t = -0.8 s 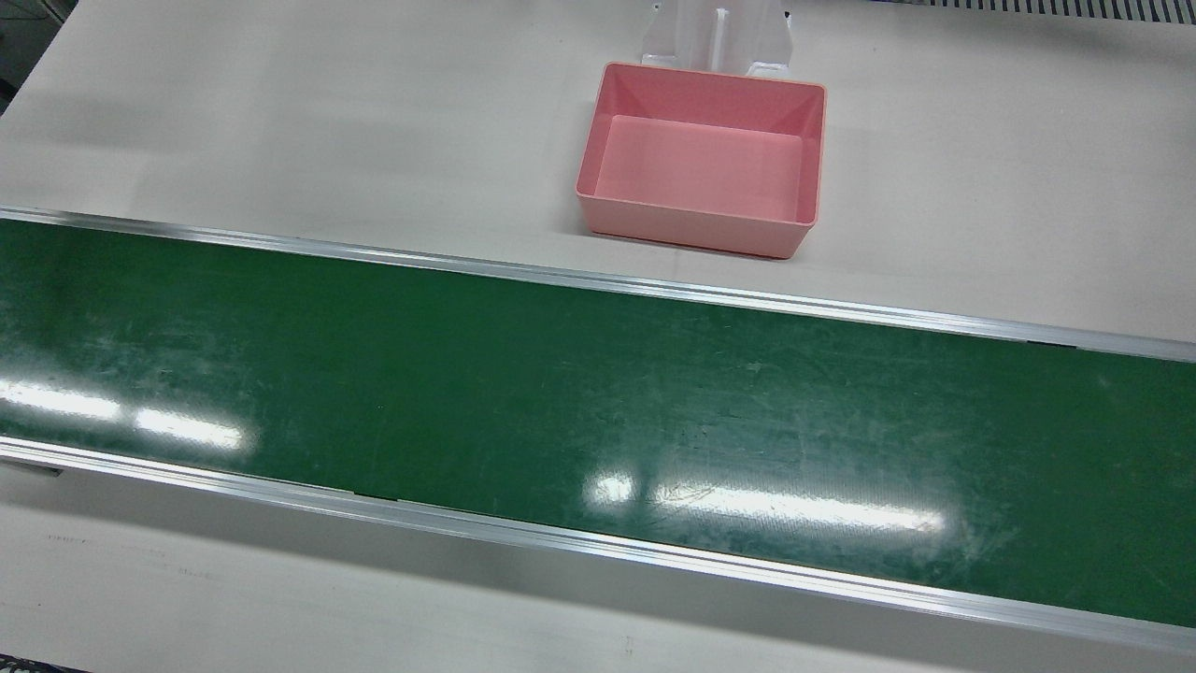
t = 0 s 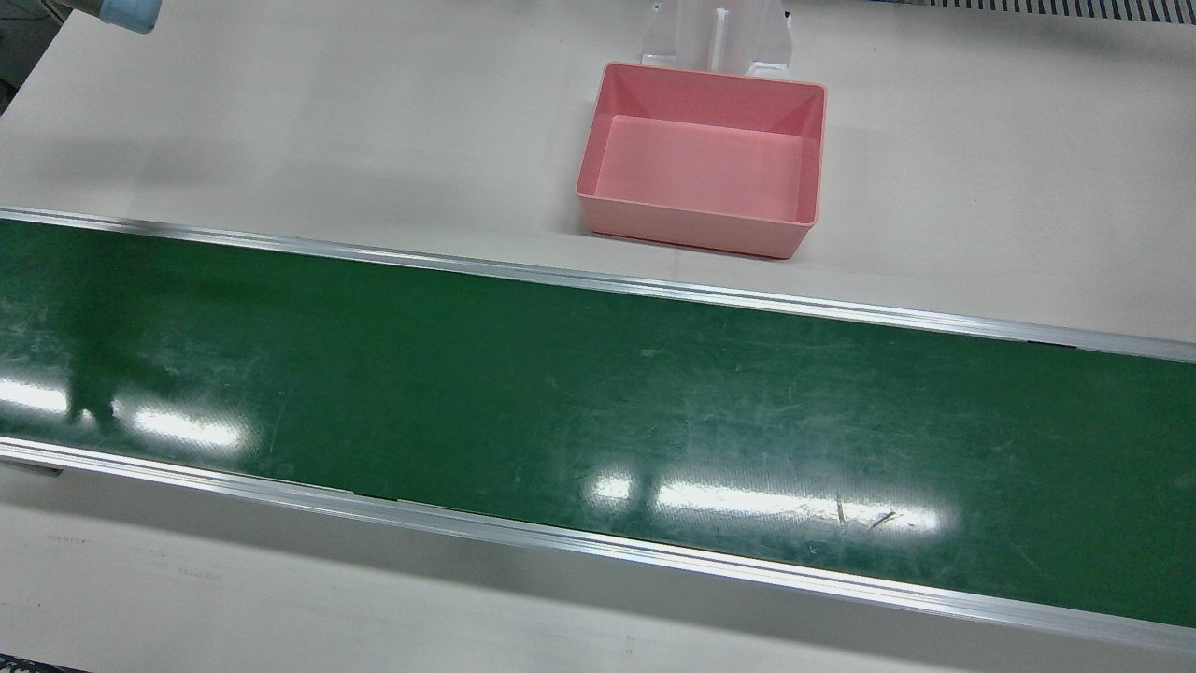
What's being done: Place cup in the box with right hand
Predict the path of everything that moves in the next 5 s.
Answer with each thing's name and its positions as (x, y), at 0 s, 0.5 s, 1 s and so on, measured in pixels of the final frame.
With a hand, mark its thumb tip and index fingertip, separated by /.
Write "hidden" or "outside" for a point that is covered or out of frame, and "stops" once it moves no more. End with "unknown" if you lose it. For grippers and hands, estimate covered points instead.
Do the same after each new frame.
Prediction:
light blue cup: hidden (1194, 518) (1140, 506) (1032, 483) (923, 460) (857, 447) (767, 434) (613, 413) (471, 393) (365, 378) (260, 364)
five-fingered robot hand: outside (125, 277)/(67, 393) (144, 280)/(82, 400) (181, 286)/(110, 414) (219, 292)/(139, 428) (236, 301)/(154, 437) (245, 307)/(167, 438) (264, 308)/(191, 434) (278, 307)/(209, 432) (277, 301)/(208, 430) (275, 295)/(208, 429)

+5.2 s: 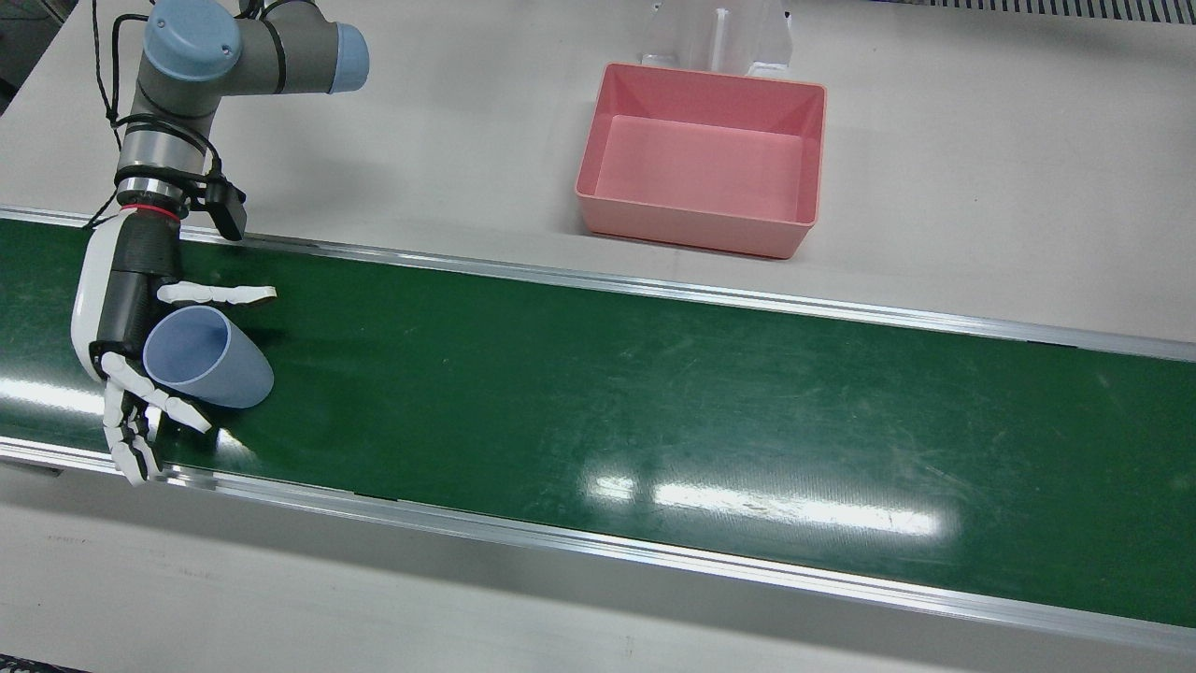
light blue cup: (207, 357) (208, 293) (209, 229) (277, 157) (546, 62) (603, 79) (648, 102) (680, 129) stops
five-fingered robot hand: (275, 292)/(207, 428) (270, 241)/(215, 360) (265, 191)/(222, 292) (327, 128)/(302, 213) (589, 26)/(596, 101) (641, 47)/(651, 112) (668, 40)/(681, 124) (671, 4)/(686, 136) (520, 17)/(517, 158) (407, 26)/(391, 174) outside

